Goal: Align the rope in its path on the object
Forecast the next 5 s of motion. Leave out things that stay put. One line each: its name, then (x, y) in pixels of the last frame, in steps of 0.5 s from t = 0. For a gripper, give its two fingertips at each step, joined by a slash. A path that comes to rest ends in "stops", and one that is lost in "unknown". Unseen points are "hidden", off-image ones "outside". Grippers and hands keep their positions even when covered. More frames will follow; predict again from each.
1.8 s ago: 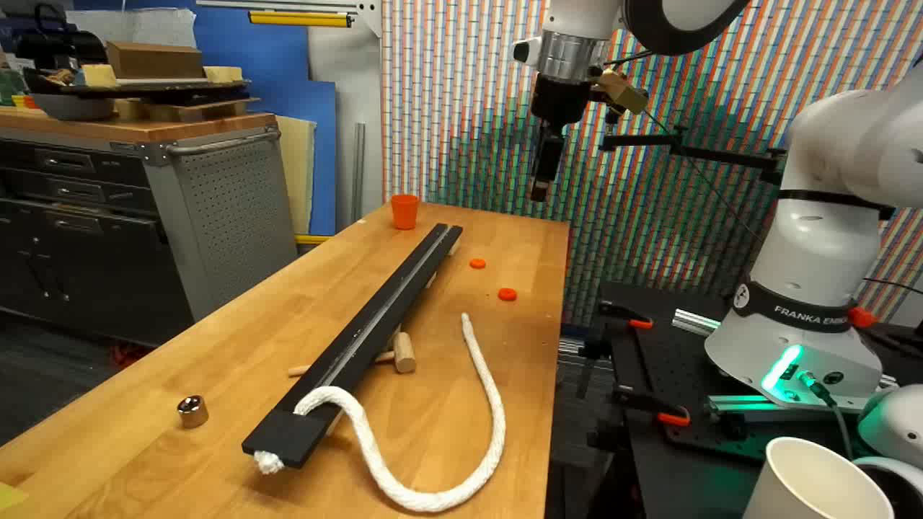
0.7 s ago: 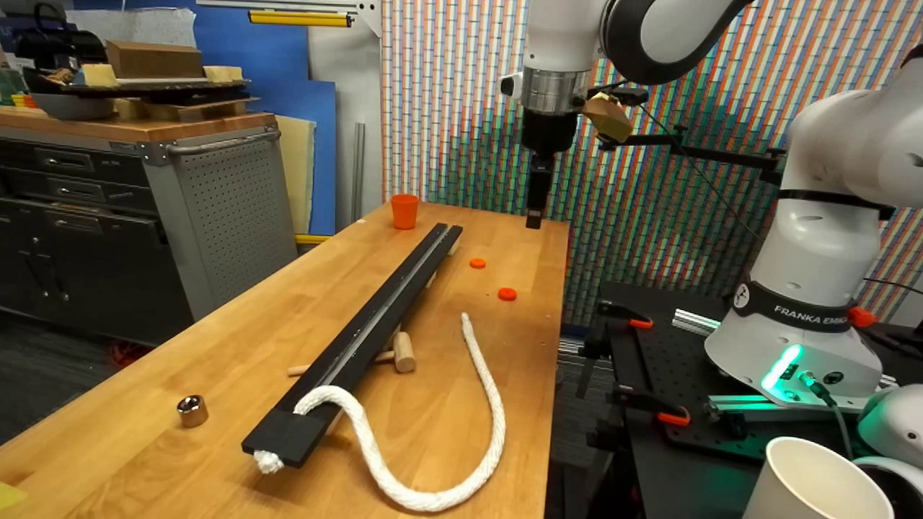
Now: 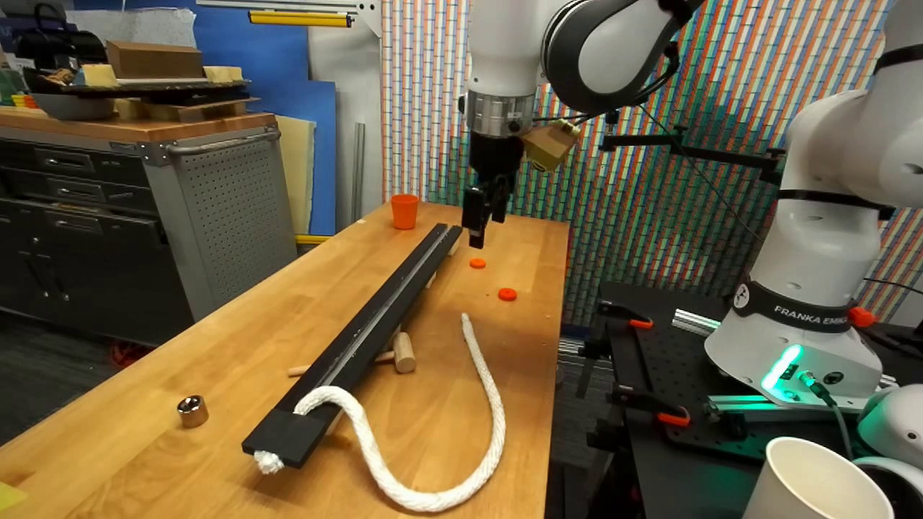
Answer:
white rope: (412, 437) (412, 437) (412, 437) (412, 437) (412, 437) (413, 432) (414, 427) (409, 396) (399, 364) (393, 345) (390, 341)
gripper: (496, 221)/(477, 246) (491, 260)/(462, 283) (484, 286)/(449, 305) (481, 307)/(446, 328) (474, 314)/(441, 334) (467, 317)/(454, 325) (467, 310)/(463, 312) (454, 266)/(450, 268) (451, 214)/(446, 215) (467, 196)/(463, 198) (466, 194)/(461, 195)

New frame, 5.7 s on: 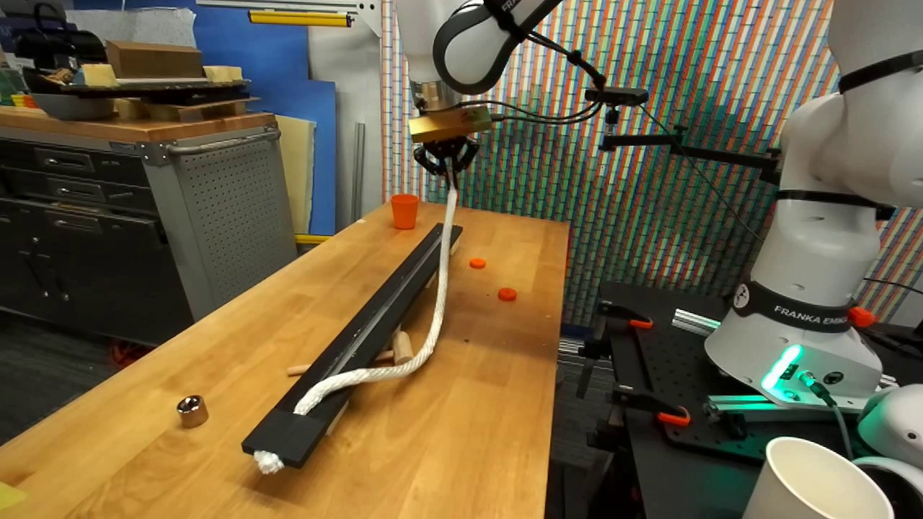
white rope: (385, 334) (377, 331) (369, 328) (362, 325) stops
gripper: (454, 186)/(449, 187) (442, 180)/(437, 180) (444, 191)/(440, 192) (447, 196)/(443, 196) (450, 203)/(446, 204) (455, 217)/(451, 217) (462, 225)/(458, 225) (457, 223)/(453, 223) (456, 223)/(452, 223) (453, 222)/(450, 222) (450, 223)/(444, 222)

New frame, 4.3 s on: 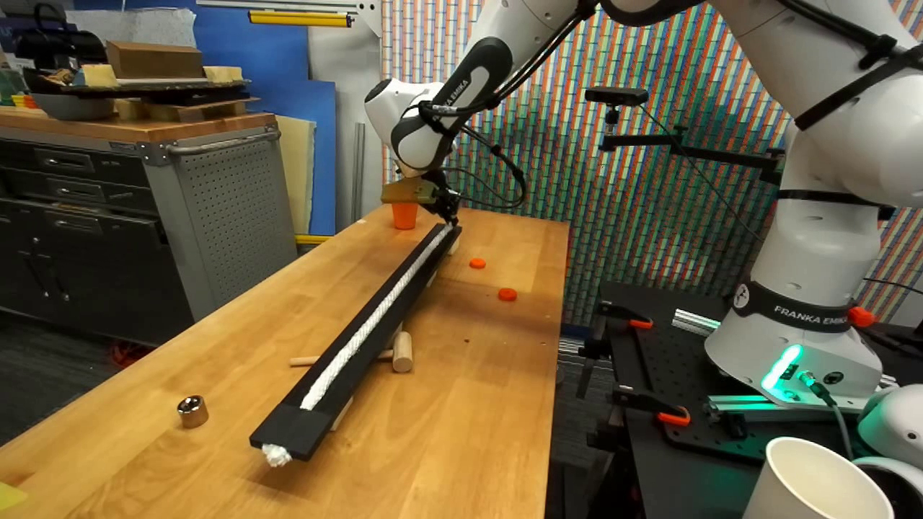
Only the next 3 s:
gripper: (455, 223)/(452, 222) (450, 223)/(447, 223) (454, 220)/(440, 219) (451, 208)/(421, 207) (424, 176)/(388, 177) (419, 163)/(380, 166) (429, 164)/(394, 168)

